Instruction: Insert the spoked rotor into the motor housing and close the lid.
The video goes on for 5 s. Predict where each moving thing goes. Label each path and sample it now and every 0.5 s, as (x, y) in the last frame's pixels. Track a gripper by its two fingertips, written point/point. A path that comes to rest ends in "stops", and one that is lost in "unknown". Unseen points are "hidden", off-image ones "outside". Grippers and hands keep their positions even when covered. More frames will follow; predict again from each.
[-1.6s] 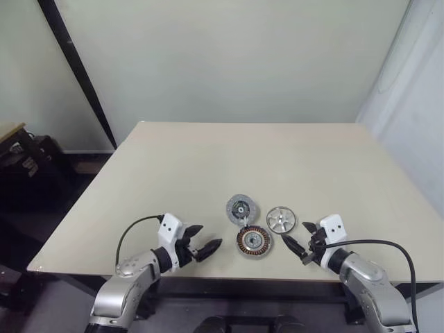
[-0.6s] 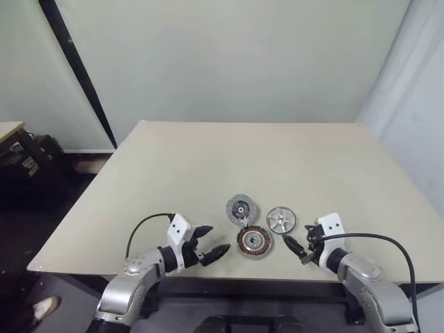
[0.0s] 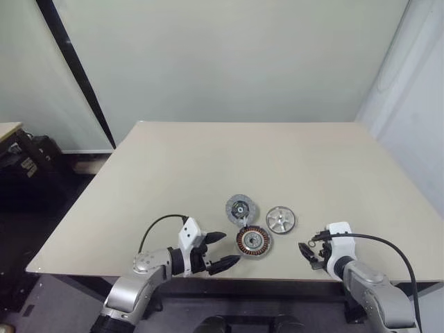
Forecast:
left gripper: (226, 234)/(241, 257) (227, 237)/(242, 260) (228, 240)/(242, 262) (226, 239)/(241, 261) (218, 231)/(233, 252) stops
right gripper: (298, 243)/(318, 234) (302, 244)/(316, 237) (306, 245)/(315, 239) (304, 241)/(307, 238) (278, 230)/(280, 228) (252, 240)/(255, 237) stops

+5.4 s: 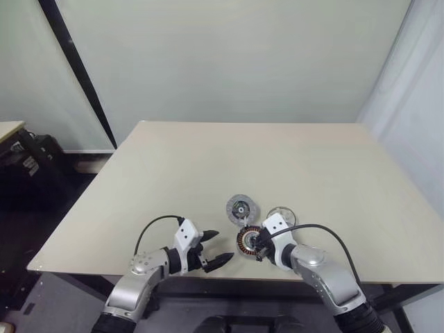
right gripper: (251, 242)/(254, 239) (251, 242)/(254, 239) (250, 240)/(254, 237) (252, 241)/(255, 238) (247, 244)/(263, 230) (246, 239)/(265, 226) (250, 241)/(259, 234) (250, 242)/(254, 238) (248, 243)/(253, 239) (248, 243)/(252, 239) (250, 240)/(254, 236)

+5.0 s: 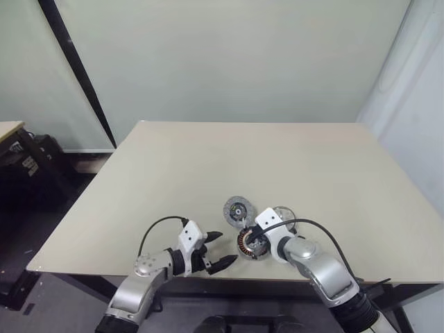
silver spoked rotor: (281, 220) (281, 220) (281, 220) (281, 220) (281, 220) (281, 220) (281, 220) (281, 220) (279, 219) (279, 212) (260, 223)
right gripper: (250, 240)/(254, 236) (250, 242)/(254, 238) (250, 243)/(254, 238) (249, 243)/(253, 239) (252, 240)/(255, 236) (254, 239)/(258, 235) (268, 227)/(271, 226) (281, 216)/(284, 223) (286, 221)/(287, 223) (289, 217)/(290, 219) (272, 226)/(273, 229)

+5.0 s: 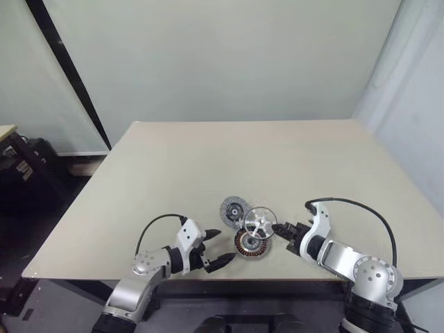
silver spoked rotor: (260, 223) (250, 237) (247, 238) (244, 240) (240, 243) (240, 243) (241, 242) (243, 239) (246, 236) (250, 231) (252, 235)
right gripper: (272, 226)/(273, 229) (262, 239)/(264, 241) (258, 239)/(259, 241) (256, 236)/(258, 240) (251, 234)/(254, 241) (247, 240)/(250, 246) (248, 242)/(250, 244) (251, 238)/(252, 241) (253, 235)/(255, 237) (254, 231)/(257, 233) (260, 234)/(262, 237)

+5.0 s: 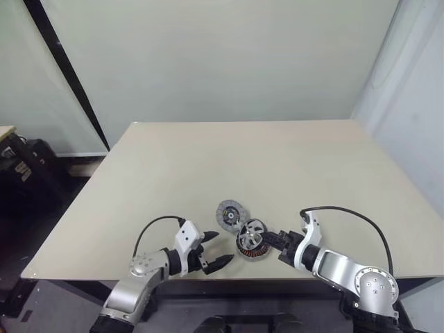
left gripper: (219, 233)/(234, 255) (220, 232)/(234, 254) (220, 232)/(235, 253) (220, 232)/(235, 253) (221, 231)/(235, 253) (220, 231)/(235, 253) (217, 229)/(233, 250) (217, 225)/(234, 246) (225, 228)/(228, 230) stops
right gripper: (260, 234)/(262, 237) (261, 234)/(262, 237) (259, 232)/(262, 237) (259, 234)/(267, 238) (269, 235)/(283, 229) (261, 239)/(266, 234) (261, 240)/(266, 232) (266, 245)/(267, 228) (273, 245)/(277, 232) (272, 259)/(280, 236) (268, 261)/(275, 233)

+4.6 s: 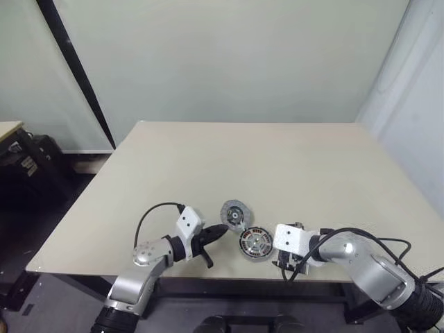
silver spoked rotor: (256, 242) (256, 242) (257, 242) (260, 238) (252, 239) (240, 239) (236, 240) stops
motor housing with copper coils: (257, 243) (257, 243) (257, 243) (260, 239) (253, 241) (241, 241) (237, 242) stops
grey round hinged lid: (236, 216) (236, 215) (237, 215) (265, 206) (267, 210) (267, 218) (264, 220) (263, 220) (263, 220) (262, 220) (252, 221)
left gripper: (227, 225)/(228, 228) (227, 228)/(228, 231) (227, 231)/(228, 233) (226, 231)/(228, 233) (225, 227)/(226, 229) (214, 219)/(216, 222) (205, 215)/(207, 217) (204, 218)/(206, 220) (200, 226)/(201, 228) (199, 232)/(201, 234) (199, 232)/(201, 234)
right gripper: (272, 262)/(280, 234) (268, 261)/(274, 232) (263, 259)/(268, 230) (258, 255)/(265, 225) (245, 255)/(260, 226) (230, 253)/(249, 226) (223, 252)/(248, 227) (213, 250)/(249, 221) (225, 225)/(255, 204) (278, 202)/(289, 185) (259, 222)/(270, 205)

